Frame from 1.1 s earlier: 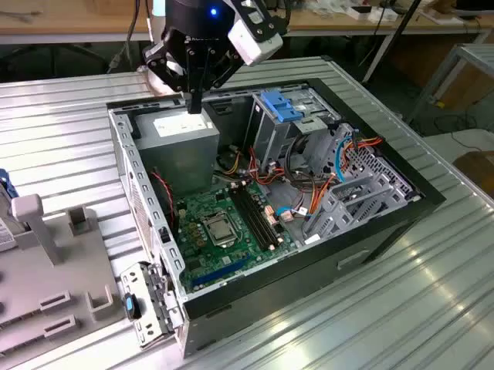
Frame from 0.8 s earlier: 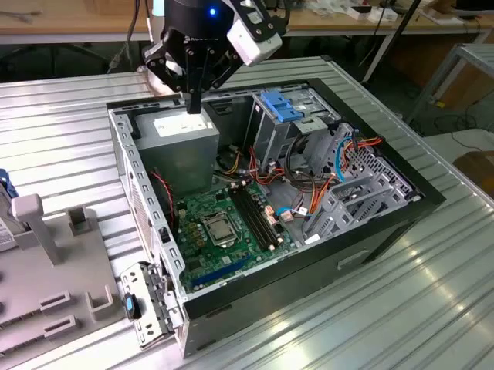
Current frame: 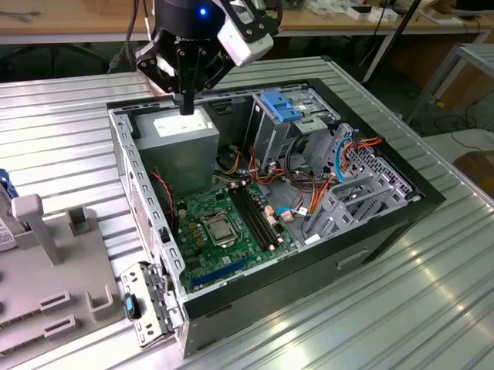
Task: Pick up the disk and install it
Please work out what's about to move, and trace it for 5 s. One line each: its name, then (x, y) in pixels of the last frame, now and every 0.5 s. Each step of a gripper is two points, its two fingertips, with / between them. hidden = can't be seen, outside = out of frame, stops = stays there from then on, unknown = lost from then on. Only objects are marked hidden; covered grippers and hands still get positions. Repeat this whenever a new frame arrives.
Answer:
gripper: (185, 112)/(184, 112) (179, 113)/(179, 113) (173, 114)/(172, 114) (155, 117)/(154, 117) (140, 119)/(139, 119) (123, 122)/(123, 122) (106, 124)/(106, 124) (85, 127)/(84, 128) (67, 130)/(66, 130) (48, 133)/(47, 133) (26, 137)/(25, 137)

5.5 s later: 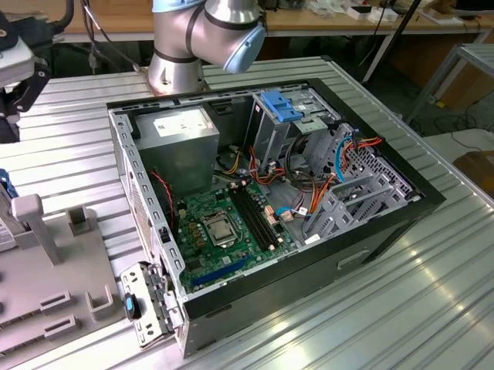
gripper: (7, 139)/(6, 139) outside outside outside outside outside outside stops

